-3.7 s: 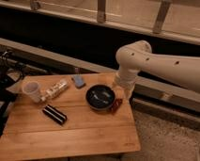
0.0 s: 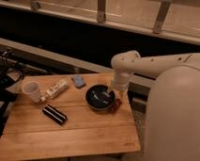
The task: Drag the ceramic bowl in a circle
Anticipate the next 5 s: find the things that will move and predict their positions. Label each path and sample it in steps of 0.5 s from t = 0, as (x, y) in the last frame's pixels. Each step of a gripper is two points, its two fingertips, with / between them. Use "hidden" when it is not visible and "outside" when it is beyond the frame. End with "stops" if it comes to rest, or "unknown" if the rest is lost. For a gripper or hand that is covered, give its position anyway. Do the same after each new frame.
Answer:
robot's right gripper: (108, 92)/(123, 101) (107, 93)/(122, 102) (105, 93)/(120, 101) (103, 93)/(118, 101) (97, 92)/(105, 96) (92, 92)/(93, 92) (85, 91)/(87, 91) (89, 87)/(101, 91) (105, 87)/(121, 96) (116, 92)/(125, 98) (111, 95)/(127, 105)

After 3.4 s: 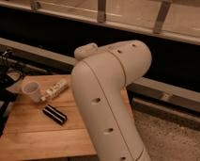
dark ceramic bowl: hidden hidden (100, 97) (100, 97) (100, 97) (100, 97) (100, 97) (99, 97) (97, 96) stops
robot's right gripper: (87, 88)/(97, 91) (102, 86)/(118, 95) (116, 92)/(126, 98) (112, 94)/(128, 104) (107, 97)/(124, 106) (100, 99)/(119, 106) (97, 99)/(116, 106) (96, 100)/(113, 106) (95, 105)/(101, 106) (94, 105)/(98, 106) (93, 98)/(110, 102)

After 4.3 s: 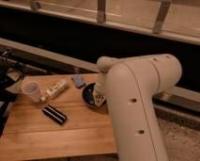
dark ceramic bowl: (97, 96) (97, 96) (97, 96) (97, 96) (97, 96) (97, 96) (97, 96) (97, 96) (97, 96) (93, 94) (90, 93)
robot's right gripper: (97, 105)/(98, 105) (93, 101)/(104, 104) (99, 95)/(120, 101) (100, 94)/(117, 98) (91, 92)/(111, 98) (103, 95)/(121, 103) (102, 96)/(120, 103) (98, 94)/(115, 100) (94, 95)/(111, 101) (95, 98)/(107, 102) (98, 100)/(101, 101)

